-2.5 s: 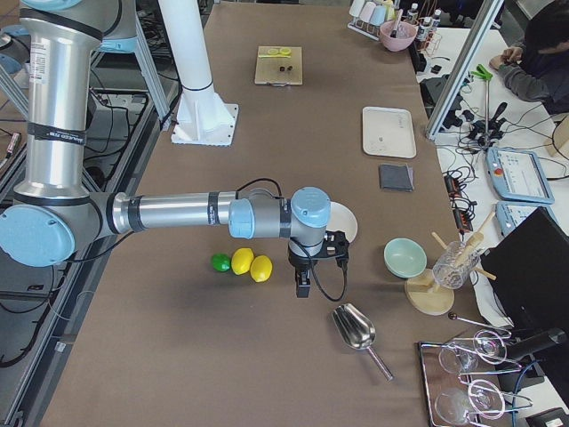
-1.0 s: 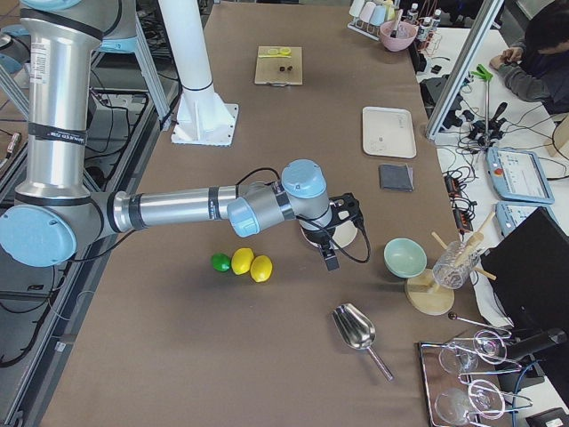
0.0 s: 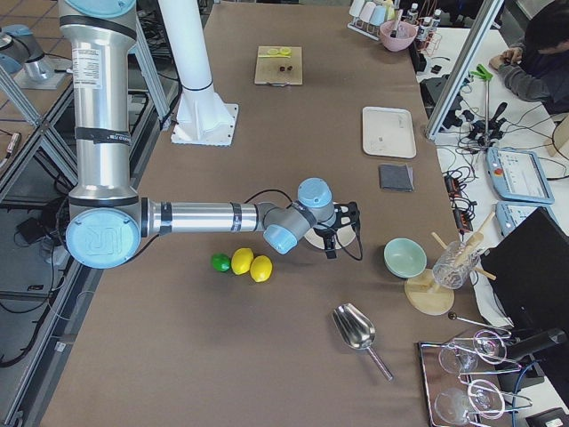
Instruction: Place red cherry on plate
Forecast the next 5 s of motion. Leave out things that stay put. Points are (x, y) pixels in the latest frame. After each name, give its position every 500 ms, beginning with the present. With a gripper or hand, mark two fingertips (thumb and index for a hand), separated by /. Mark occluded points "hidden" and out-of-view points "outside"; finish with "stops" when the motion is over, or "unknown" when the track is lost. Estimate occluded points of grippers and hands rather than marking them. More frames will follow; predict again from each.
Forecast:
round white plate: (331, 225) (330, 221) (330, 216) (329, 212) (325, 164) (321, 118) (316, 118) (311, 117) stops
robot's left gripper: outside outside outside outside outside outside outside outside (312, 25)/(310, 29) (294, 48)/(291, 55) (284, 60)/(281, 65)
robot's right gripper: (330, 229)/(334, 253) (326, 237)/(326, 257) (321, 248)/(321, 254) (328, 225)/(328, 226) (329, 171)/(328, 172) (310, 131)/(310, 132) (305, 124)/(303, 131) (323, 121)/(320, 138) (343, 149)/(344, 170) (343, 181)/(348, 204) (342, 187)/(347, 211)

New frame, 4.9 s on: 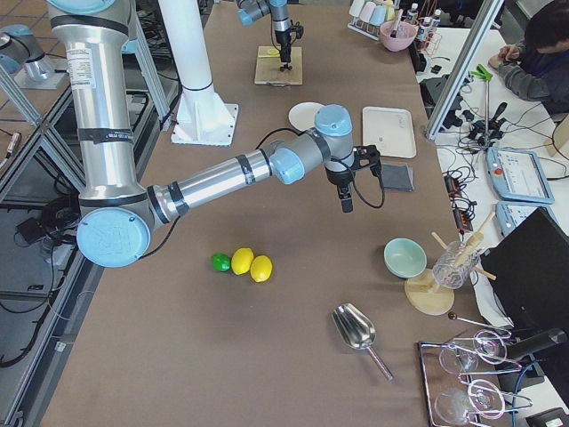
pair of dark red cherries: (285, 68) (285, 68) (285, 68) (288, 71) (297, 81) (307, 90) (309, 100) (309, 110) stops
robot's left gripper: (285, 58)/(282, 64) (280, 63)/(278, 67) (279, 64)/(277, 67) (279, 62)/(279, 63) (287, 68)/(287, 69) (301, 89)/(301, 89) (305, 89)/(305, 93) (315, 75)/(315, 81) (336, 29)/(335, 37) outside outside
robot's right gripper: (343, 187)/(348, 211) (343, 188)/(348, 212) (343, 188)/(347, 211) (342, 188)/(347, 212) (340, 193)/(344, 217) (338, 198)/(341, 223) (338, 201)/(341, 225) (328, 221)/(328, 246) (315, 244)/(314, 272) (300, 264)/(303, 294) (294, 273)/(299, 303)

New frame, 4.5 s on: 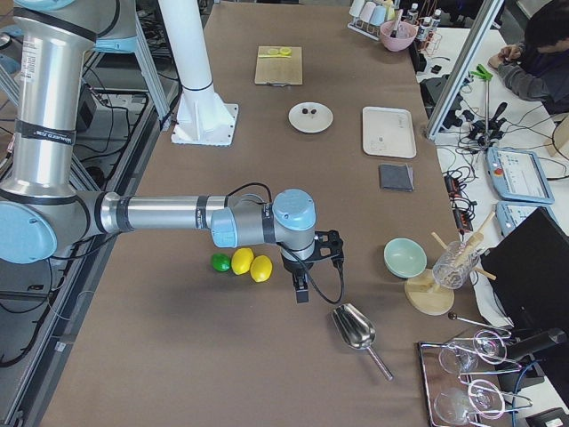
robot's right gripper: (299, 265)/(303, 295) (294, 273)/(299, 303) stops

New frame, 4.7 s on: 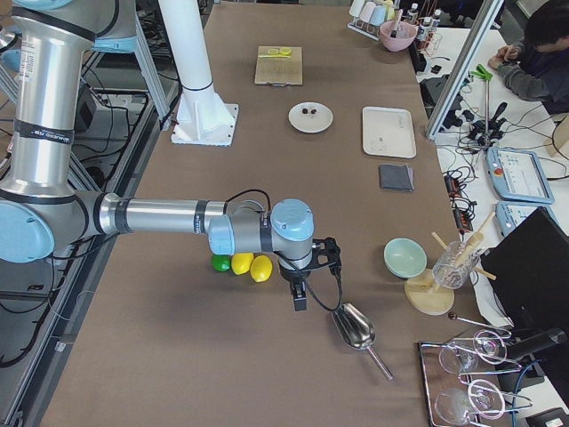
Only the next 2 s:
person's right hand: (504, 59)/(498, 60) (496, 64)/(488, 66) (488, 70)/(478, 72) (484, 73)/(473, 75) (484, 73)/(473, 75)

